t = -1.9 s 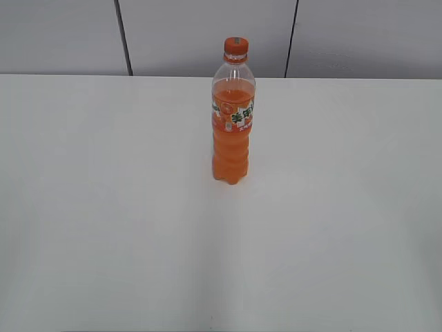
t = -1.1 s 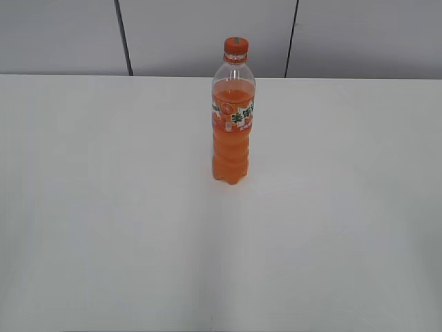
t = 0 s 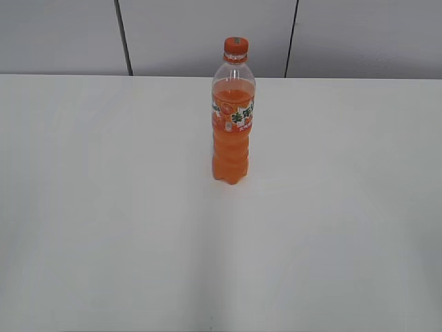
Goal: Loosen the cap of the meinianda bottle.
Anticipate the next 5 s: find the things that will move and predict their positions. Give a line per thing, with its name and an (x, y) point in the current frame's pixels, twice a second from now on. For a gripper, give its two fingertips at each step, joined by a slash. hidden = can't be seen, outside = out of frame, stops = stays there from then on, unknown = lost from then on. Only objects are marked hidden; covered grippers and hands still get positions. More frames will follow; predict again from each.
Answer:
robot's left gripper: outside outside outside outside outside outside outside outside outside/(4, 48) (1, 45)/(32, 54) (73, 78)/(96, 91)

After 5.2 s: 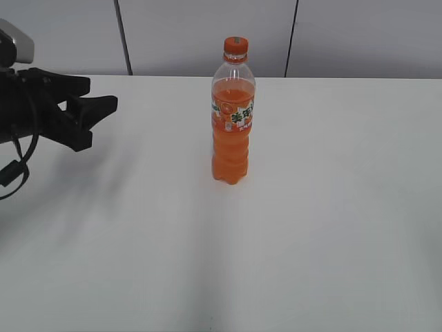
robot's left gripper: (91, 84)/(109, 97) (138, 95)/(148, 109) (147, 103)/(159, 123) (175, 113)/(184, 134) (215, 116)/(221, 139) (228, 124)/(234, 146) (235, 128)/(241, 145) stops

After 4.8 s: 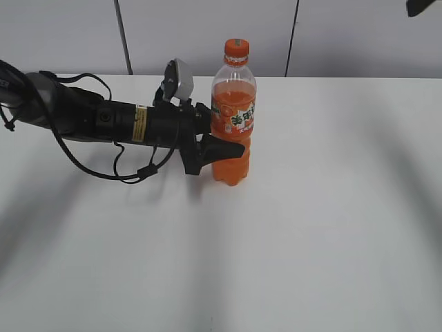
robot's right gripper: (411, 9)/outside (267, 5)/(298, 1) (224, 31)/(254, 29) (224, 42)/(254, 39) (226, 49)/(251, 46) (230, 53)/(247, 47) (236, 61)/(239, 45) (239, 64)/(233, 47) (239, 58)/(229, 41) (237, 56)/(227, 38) (235, 54)/(225, 37)

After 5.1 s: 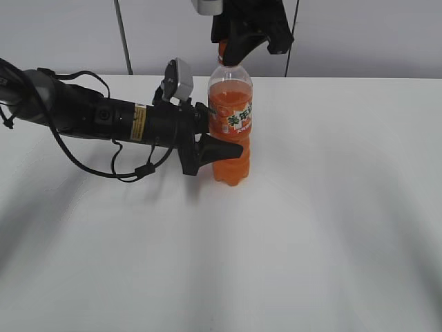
orange bottle cap: (230, 48) (228, 19) hidden hidden hidden (437, 122) (412, 147) (379, 163) (366, 174) (360, 178) (352, 178)
robot's right gripper: (235, 54)/(225, 37) (234, 41)/(225, 23) (237, 10)/outside outside outside outside (402, 142)/(421, 140) (371, 161)/(388, 161) (360, 172)/(376, 172) (354, 174)/(381, 174) (349, 174)/(385, 174)

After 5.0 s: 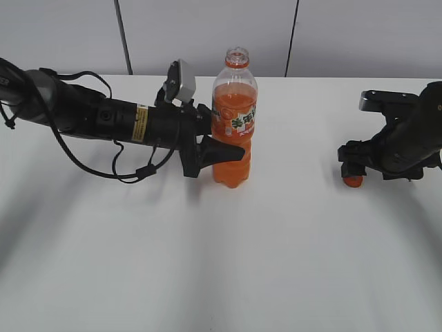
robot's left gripper: (237, 135)/(241, 151) (232, 141)/(237, 163) (212, 149)/(213, 173) (176, 112)/(186, 134) (104, 75)/(129, 92) (47, 96)/(73, 112) (43, 81)/(73, 93) (42, 57)/(72, 65) (13, 18)/(45, 24) outside/(12, 22) outside
robot's right gripper: (349, 174)/(385, 174) (349, 174)/(384, 174) (353, 155)/(389, 155) (368, 103)/(407, 99) (375, 76)/(414, 66) (381, 46)/(422, 36) (403, 39)/outside (422, 39)/outside (431, 38)/outside outside outside

